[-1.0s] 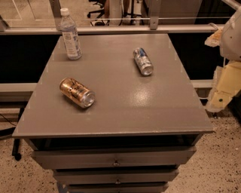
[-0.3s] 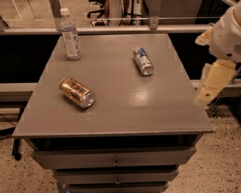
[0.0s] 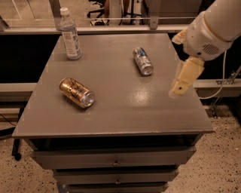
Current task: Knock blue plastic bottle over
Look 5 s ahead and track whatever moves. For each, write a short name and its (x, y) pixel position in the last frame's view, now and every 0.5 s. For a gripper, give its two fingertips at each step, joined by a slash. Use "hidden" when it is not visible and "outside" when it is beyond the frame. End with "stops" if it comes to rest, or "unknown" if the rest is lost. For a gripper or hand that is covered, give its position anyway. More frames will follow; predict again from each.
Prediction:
clear plastic water bottle: (70, 36) (70, 36) (70, 36) (70, 36) (70, 36) (70, 36) (70, 36) (70, 36) (70, 36) (73, 31) (76, 20)
robot gripper with yellow fingers: (173, 95)/(173, 40) (155, 88)/(156, 35) (137, 82)/(141, 31) (119, 76)/(126, 28) (99, 66)/(110, 20) (81, 55)/(93, 11) (67, 46)/(82, 7) (60, 41)/(75, 9) (60, 39)/(71, 17) (64, 27)/(69, 19) (68, 17)/(73, 9)

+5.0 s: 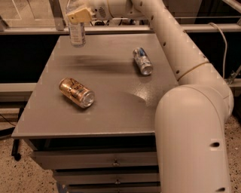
clear plastic water bottle: (76, 20) (89, 17) (101, 25) (109, 35) (116, 44) (112, 51) (102, 56) (96, 58) (93, 57) (91, 58) (92, 58)
robot gripper with yellow fingers: (68, 17)/(73, 9) (81, 15)/(85, 7) (94, 26)/(96, 16) (102, 37)/(103, 25) (111, 48)/(109, 35) (106, 55)/(104, 40) (94, 60)/(93, 45) (88, 62)/(86, 47) (85, 62)/(83, 47) (89, 71)/(85, 35) (92, 69)/(89, 33)

